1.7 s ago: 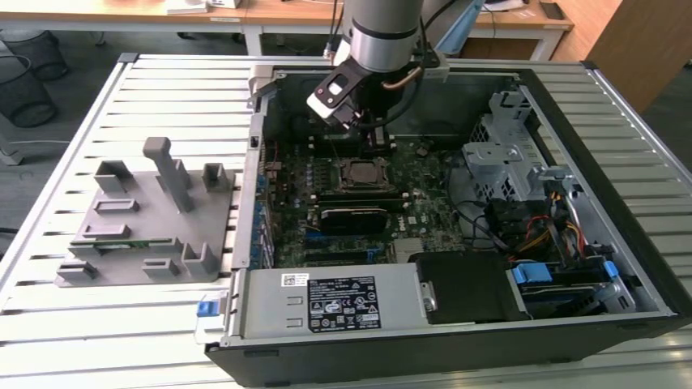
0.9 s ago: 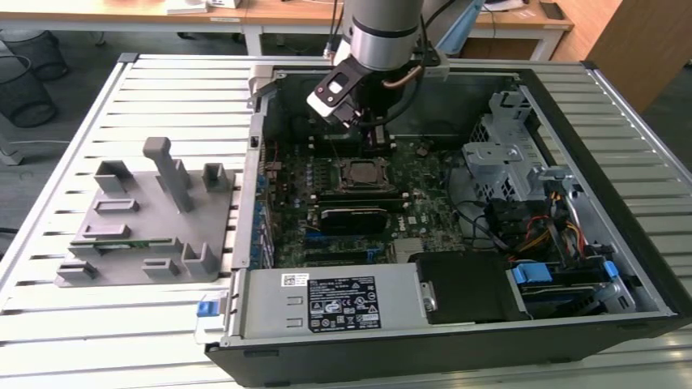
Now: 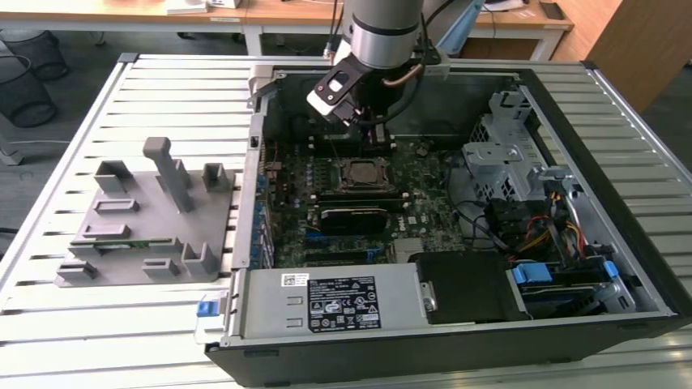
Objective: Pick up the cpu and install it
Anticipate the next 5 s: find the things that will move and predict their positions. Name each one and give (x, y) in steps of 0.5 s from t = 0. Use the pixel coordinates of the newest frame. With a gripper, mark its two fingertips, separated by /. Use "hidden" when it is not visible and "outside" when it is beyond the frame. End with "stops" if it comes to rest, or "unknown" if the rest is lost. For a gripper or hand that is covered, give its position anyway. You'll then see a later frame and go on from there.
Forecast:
gripper: (366, 159)/(366, 159) (366, 159)/(366, 158) (366, 156)/(366, 155) (367, 153)/(367, 152) (367, 151)/(367, 150) (367, 147)/(367, 147) (368, 143)/(368, 143) (368, 141)/(368, 140) (369, 138)/(368, 138) stops

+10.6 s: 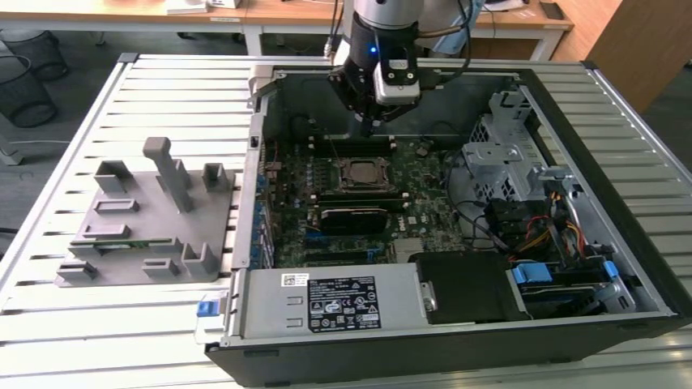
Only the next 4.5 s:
gripper: (366, 138)/(366, 138) (366, 139)/(366, 139) (366, 140)/(366, 140) (366, 140)/(366, 140) (366, 141)/(366, 141) (365, 141)/(365, 141) (357, 141)/(357, 141) (352, 141)/(352, 141) (341, 142)/(340, 142) (330, 142)/(329, 142)

